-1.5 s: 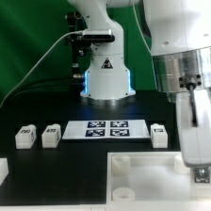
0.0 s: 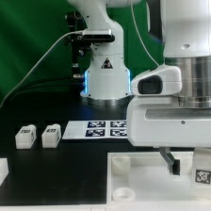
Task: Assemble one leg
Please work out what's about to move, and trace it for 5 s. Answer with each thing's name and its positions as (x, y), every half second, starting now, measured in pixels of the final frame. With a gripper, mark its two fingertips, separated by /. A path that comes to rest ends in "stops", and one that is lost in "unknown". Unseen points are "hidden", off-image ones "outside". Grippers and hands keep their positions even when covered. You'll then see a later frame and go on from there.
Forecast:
white table leg with marker tags: (203, 173) (201, 173) (203, 174) (203, 173) (203, 173) (202, 173) (200, 173) (196, 173) (197, 173) (201, 174) (198, 173)
white square tabletop with sockets: (160, 178) (161, 178) (161, 176) (161, 178) (161, 178) (161, 178) (159, 178) (156, 177) (157, 176) (159, 175) (157, 176)
gripper: (180, 173)/outside (192, 173)/outside (199, 168)/(203, 179) (202, 166)/(206, 179) (198, 158)/outside (180, 168)/outside (173, 169)/outside (186, 167)/(207, 170) (186, 166)/(201, 174) (196, 163)/(198, 173) (193, 161)/(191, 172)

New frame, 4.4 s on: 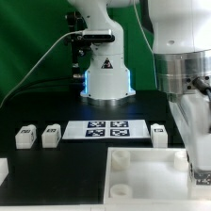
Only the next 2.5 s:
white table leg with marker tags: (201, 174) (199, 174) (197, 172) stops
white square tabletop with sockets: (159, 175) (158, 175) (155, 177) stops
gripper: (195, 163)/(199, 173) (194, 162)/(191, 172) (194, 158)/(189, 178) (195, 157)/(188, 180) (201, 143)/(200, 162) (200, 144)/(199, 164)

